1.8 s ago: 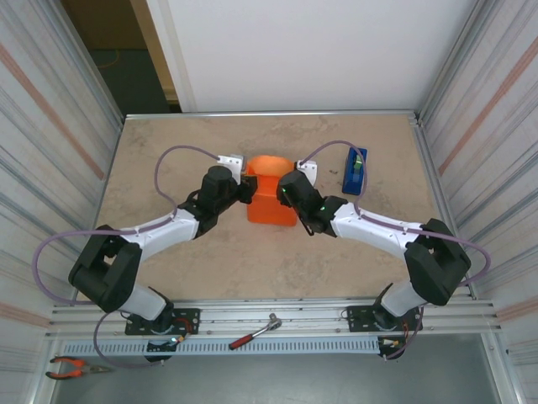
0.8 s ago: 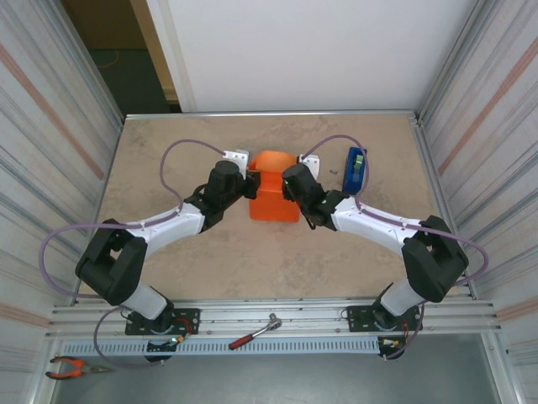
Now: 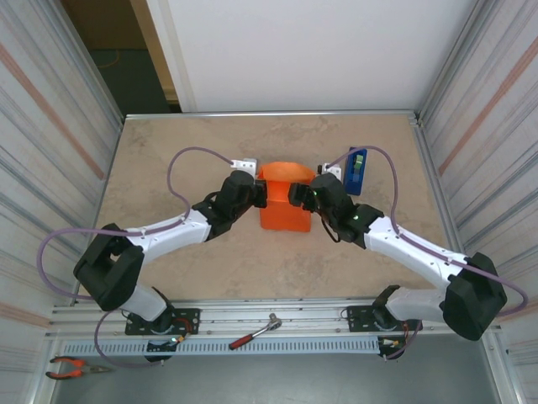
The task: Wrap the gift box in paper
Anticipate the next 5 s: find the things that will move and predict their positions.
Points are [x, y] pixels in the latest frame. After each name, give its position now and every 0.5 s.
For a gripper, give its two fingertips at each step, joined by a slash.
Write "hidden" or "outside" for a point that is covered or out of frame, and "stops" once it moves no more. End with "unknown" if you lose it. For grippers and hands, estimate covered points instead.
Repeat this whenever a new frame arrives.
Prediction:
gift box in orange wrapping paper: [285, 199] [282, 201] [280, 199] [277, 199] [274, 198] [271, 197] [269, 197] [265, 199] stops
robot's left gripper: [263, 182]/[263, 182] [259, 184]/[259, 184] [256, 183]/[263, 184] [225, 158]/[254, 163] [227, 174]/[248, 177] [243, 175]/[258, 179] [251, 170]/[252, 170] [232, 156]/[258, 164] [221, 173]/[247, 178] [229, 180]/[254, 183] [224, 182]/[250, 184]
robot's right gripper: [296, 187]/[322, 190] [292, 188]/[317, 190] [297, 184]/[304, 185] [295, 184]/[302, 185] [294, 184]/[300, 185] [291, 183]/[296, 184] [290, 183]/[294, 184] [288, 186]/[292, 187] [284, 181]/[287, 181] [287, 179]/[288, 179] [284, 179]/[293, 181]

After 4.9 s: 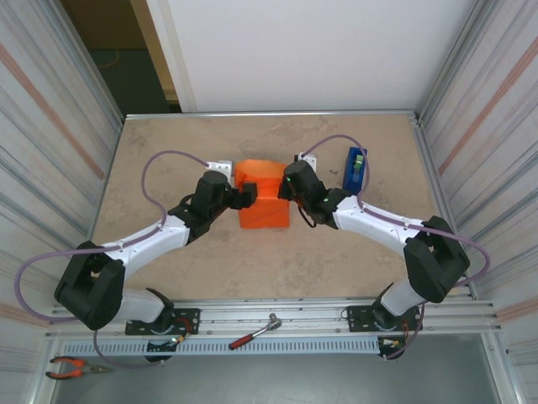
robot's left gripper: [225, 182]/[251, 185] [222, 184]/[249, 186] [216, 182]/[245, 184] [226, 172]/[246, 176] [232, 173]/[247, 176] [242, 169]/[243, 169] [242, 168]/[242, 168] [229, 168]/[250, 172] [220, 180]/[245, 182] [228, 180]/[252, 183] [228, 180]/[252, 183]
robot's right gripper: [287, 179]/[289, 180] [278, 178]/[299, 180] [275, 182]/[295, 184] stops

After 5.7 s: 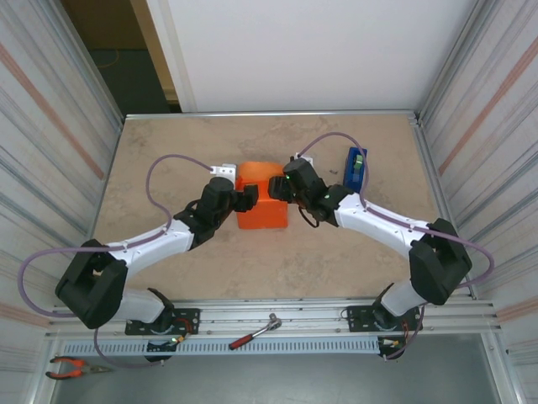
robot's right gripper: [274, 184]/[294, 186] [282, 181]/[283, 181] [284, 177]/[286, 177] [281, 176]/[287, 177] [294, 163]/[315, 169] [301, 174]/[301, 174] [281, 177]/[282, 177] [274, 181]/[274, 181] [267, 189]/[268, 189] [283, 171]/[284, 171] [284, 172]/[285, 172]

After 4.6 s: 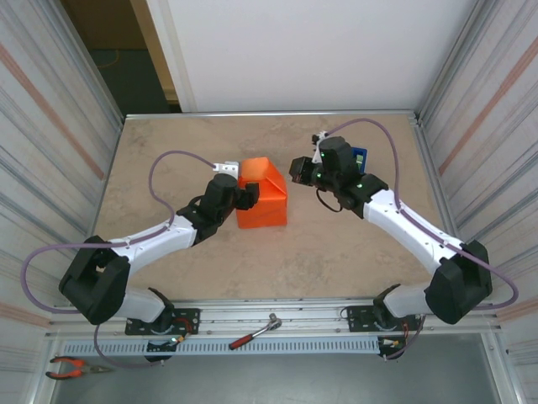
robot's left gripper: [231, 183]/[253, 185] [231, 183]/[253, 185] [231, 183]/[253, 186] [229, 182]/[252, 185] [208, 165]/[210, 164] [228, 174]/[229, 174] [243, 182]/[244, 182] [251, 189]/[252, 189] [251, 188]/[254, 188] [253, 188]/[259, 187] [255, 186]/[262, 186]
robot's right gripper: [291, 166]/[291, 166] [280, 174]/[280, 174] [272, 182]/[272, 182] [272, 184]/[273, 184] [272, 184]/[273, 184] [271, 184]/[271, 184] [270, 184]/[270, 184] [270, 184]/[270, 184] [270, 185]/[270, 185] [270, 185]/[271, 185] [274, 187]/[275, 187]

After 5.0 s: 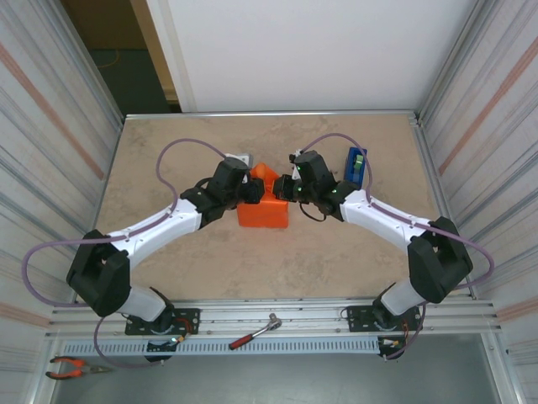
robot's left gripper: [255, 186]/[262, 186] [255, 185]/[263, 185] [256, 186]/[265, 187] [256, 185]/[265, 187] [256, 185]/[265, 186] [256, 185]/[265, 186] [255, 186]/[265, 187] [255, 186]/[265, 187] [257, 188]/[267, 190] [234, 152]/[245, 151] [257, 165]/[258, 165]
robot's right gripper: [274, 187]/[275, 187] [274, 188]/[274, 188] [274, 187]/[274, 187] [284, 185]/[284, 185] [285, 157]/[285, 157] [269, 168]/[269, 169] [269, 175]/[269, 176] [272, 179]/[272, 179] stops

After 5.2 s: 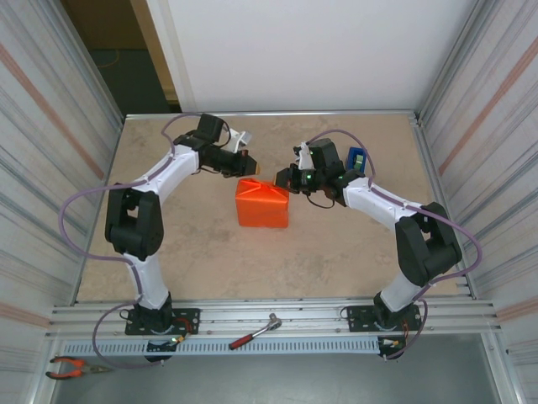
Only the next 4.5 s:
robot's left gripper: [259, 171]/[259, 171] [258, 179]/[258, 179] [259, 183]/[260, 183] [256, 191]/[257, 191] [256, 198]/[257, 198] [256, 198]/[257, 198] [255, 197]/[255, 197] [257, 177]/[259, 177] [255, 196]/[257, 196] [254, 198]/[256, 198]
robot's right gripper: [274, 182]/[274, 182] [274, 182]/[274, 182] [274, 182]/[274, 182] [274, 182]/[275, 182] [275, 182]/[275, 182] [269, 178]/[270, 178] [264, 193]/[265, 193] [265, 192]/[265, 192] [265, 191]/[266, 191] [274, 200]/[274, 200]

